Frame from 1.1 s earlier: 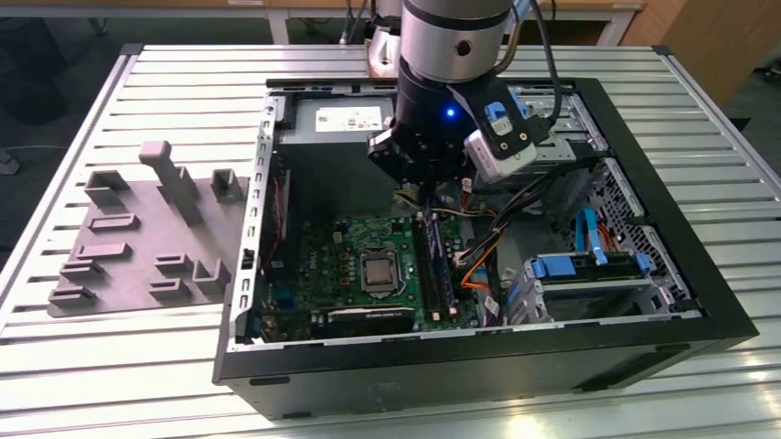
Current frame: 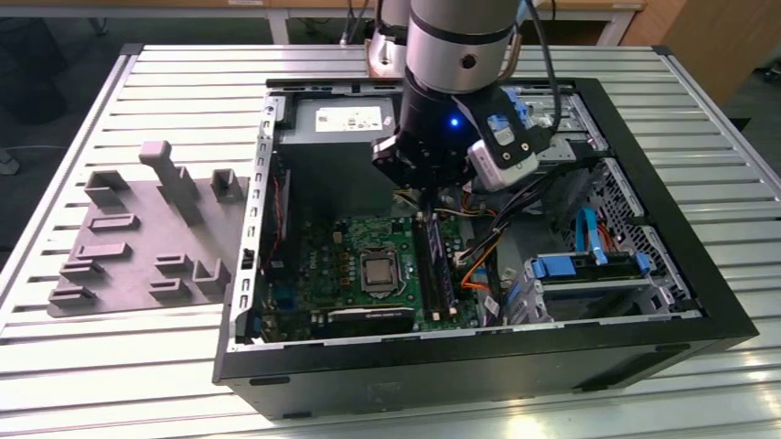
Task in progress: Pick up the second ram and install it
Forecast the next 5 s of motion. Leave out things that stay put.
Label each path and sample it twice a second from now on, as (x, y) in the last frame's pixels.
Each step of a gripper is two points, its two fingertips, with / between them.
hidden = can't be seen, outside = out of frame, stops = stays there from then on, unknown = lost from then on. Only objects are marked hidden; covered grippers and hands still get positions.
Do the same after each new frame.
gripper: (429, 216)/(425, 216) (428, 220)/(425, 220) (427, 224)/(424, 224) (427, 229)/(423, 229) (427, 233)/(424, 234) (426, 238)/(423, 238) (426, 241)/(423, 241) (426, 242)/(423, 242) (426, 243)/(423, 243) (427, 248)/(423, 248) (427, 252)/(424, 252)

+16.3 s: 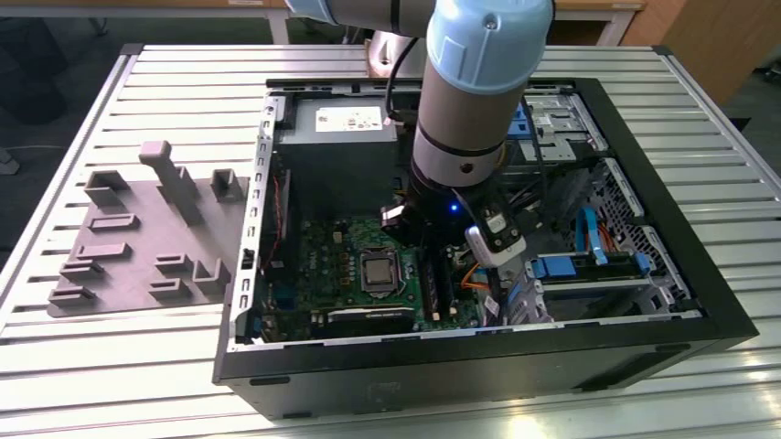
gripper: (432, 265)/(428, 265) (432, 265)/(428, 265) (434, 265)/(425, 265) (436, 260)/(426, 260) (437, 255)/(427, 256) (432, 255)/(432, 255) (432, 257)/(431, 257) (431, 259)/(431, 259) (431, 260)/(430, 260) (432, 253)/(432, 253) (433, 249)/(433, 249)

